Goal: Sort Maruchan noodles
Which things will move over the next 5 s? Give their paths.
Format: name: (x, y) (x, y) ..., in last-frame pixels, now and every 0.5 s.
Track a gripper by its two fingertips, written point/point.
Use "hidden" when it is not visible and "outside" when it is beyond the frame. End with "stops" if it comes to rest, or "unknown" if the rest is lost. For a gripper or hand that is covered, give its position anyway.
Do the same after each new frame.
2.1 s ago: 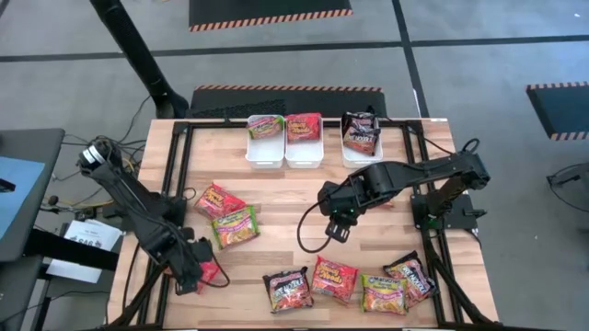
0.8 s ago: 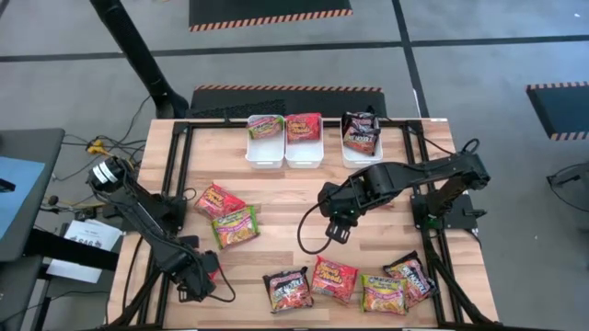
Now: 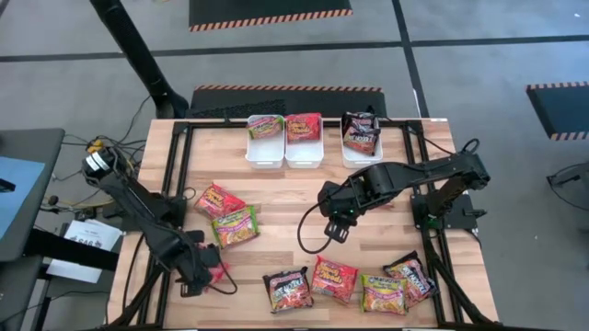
red noodle packet: (209, 273) (231, 268) (244, 267) (263, 245) (275, 220) (281, 192) (285, 170) (287, 156) (287, 150) stops
green noodle packet: (236, 227) (240, 222) (246, 218) stops
robot's left gripper: (202, 270)/(202, 270) (225, 265)/(225, 265) (240, 263)/(240, 263) (259, 247)/(259, 247) (270, 220)/(270, 220) (276, 191)/(276, 191) (281, 170)/(281, 170) (284, 154)/(284, 154) (284, 151)/(284, 151) stops
robot's right gripper: (333, 221)/(337, 212) (332, 221)/(337, 211) (333, 224)/(338, 214) (332, 217)/(336, 208) (330, 198)/(335, 190) (327, 166)/(331, 158) (324, 145)/(325, 138) (321, 127)/(321, 118) (316, 129)/(318, 120) (305, 138)/(310, 130) (296, 143)/(302, 135)

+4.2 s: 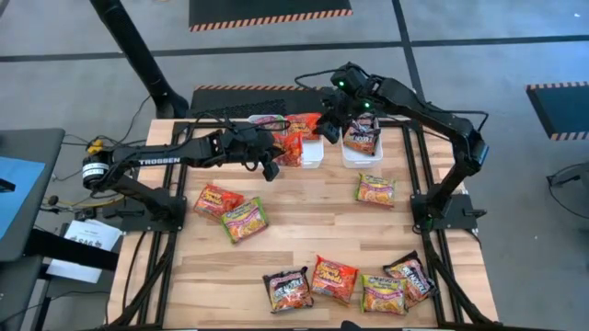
red noodle packet: (287, 149) (288, 148) (288, 146) (289, 146) (291, 148) (293, 150) (300, 139) (297, 124) (297, 126) stops
robot's left gripper: (284, 150)/(284, 150) (283, 149)/(283, 149) (283, 149)/(283, 149) (286, 146)/(286, 146) (286, 146)/(286, 147) (284, 147)/(287, 151) (284, 140)/(287, 144) stops
robot's right gripper: (311, 132)/(315, 123) (301, 138)/(306, 131) (295, 144)/(300, 137) (290, 140)/(297, 133) (290, 138)/(292, 136) (293, 141)/(295, 139) (306, 128)/(307, 127) (303, 118)/(304, 116) (304, 125)/(305, 122) (305, 124)/(306, 121) (307, 124)/(310, 117)

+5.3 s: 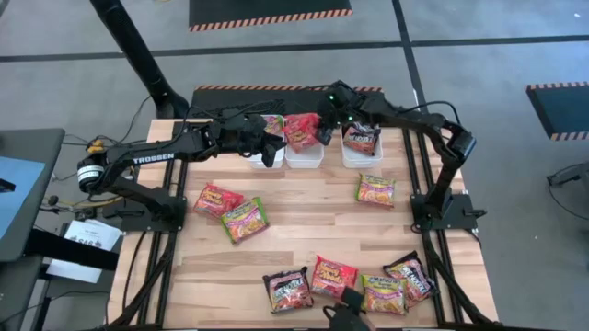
robot's right gripper: (314, 128)/(318, 120) (314, 142)/(318, 135) (307, 145)/(312, 139) (306, 142)/(311, 138) (299, 140)/(303, 134) (304, 137)/(308, 131) (306, 121)/(311, 113) (305, 110)/(311, 104) (304, 117)/(311, 110) (303, 124)/(309, 117) (304, 123)/(305, 122)

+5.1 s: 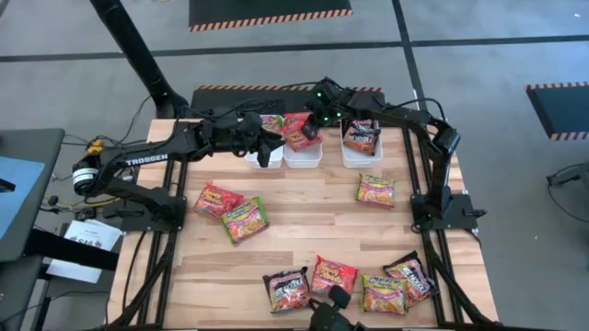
red noodle packet: (301, 134) (298, 129) (295, 124) (294, 122) (292, 120) (290, 124) (293, 129) (297, 136) stops
robot's left gripper: (282, 136)/(285, 141) (282, 136)/(285, 141) (281, 136)/(283, 140) (280, 136)/(283, 140) (280, 136)/(283, 140) (280, 136)/(283, 140) (280, 136)/(283, 141) (280, 136)/(283, 141) (268, 146)/(271, 150) (246, 164)/(249, 168) (238, 195)/(240, 200)
robot's right gripper: (304, 123)/(304, 123) (306, 117)/(306, 117) (298, 120)/(298, 120) (304, 124)/(305, 123) (299, 115)/(300, 115) (297, 120)/(297, 120) (305, 120)/(307, 118) (305, 120)/(313, 115) (310, 126)/(317, 117) (324, 151)/(329, 141) (317, 178)/(323, 167)

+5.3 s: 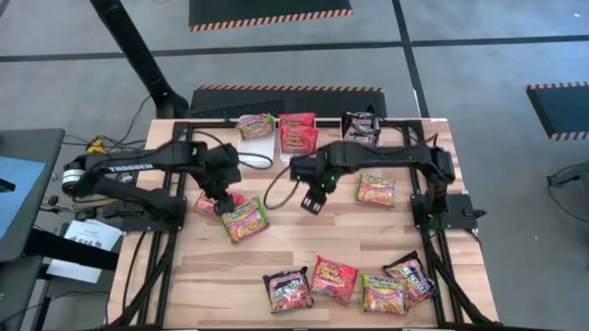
green noodle packet: (245, 221) (245, 221) (244, 221) (245, 220) (246, 218) (250, 188) (250, 151) (252, 128) (255, 122) (256, 127) (256, 129)
robot's left gripper: (230, 203)/(234, 211) (235, 213)/(239, 222) (242, 219)/(246, 229) (244, 221)/(248, 228) (248, 224)/(248, 224) (251, 202)/(251, 202) (246, 161)/(246, 161) (246, 134)/(246, 134) (250, 127)/(250, 127) (254, 128)/(254, 128) (253, 132)/(253, 132)
robot's right gripper: (314, 199)/(321, 188) (316, 223)/(323, 211) (318, 235)/(325, 224) (319, 239)/(326, 227) (318, 233)/(326, 221) (319, 210)/(328, 198) (322, 169)/(331, 157) (326, 147)/(335, 135) (330, 133)/(339, 121) (334, 126)/(342, 115) (334, 128)/(341, 116)

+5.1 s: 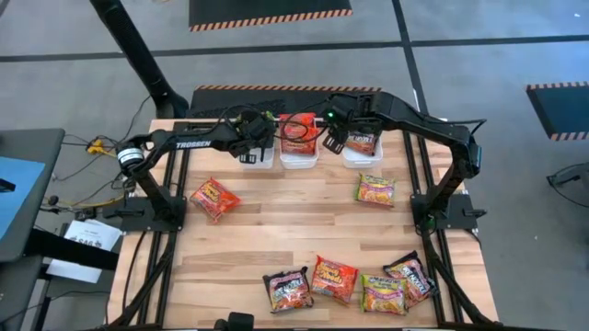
robot's left gripper: (255, 131)/(255, 131) (256, 135)/(255, 139) (255, 132)/(255, 137) (258, 126)/(259, 132) (257, 135)/(260, 140) (248, 149)/(251, 154) (244, 171)/(247, 176) (246, 197)/(247, 203) (244, 213)/(245, 219) (240, 225)/(240, 232) (241, 230)/(241, 237)
robot's right gripper: (333, 128)/(341, 116) (334, 128)/(342, 116) (334, 128)/(342, 116) (334, 128)/(342, 116) (347, 147)/(352, 134) (352, 172)/(357, 161) (348, 205)/(354, 195) (357, 251)/(363, 239) (376, 280)/(382, 266) (381, 285)/(386, 271) (373, 282)/(379, 266)

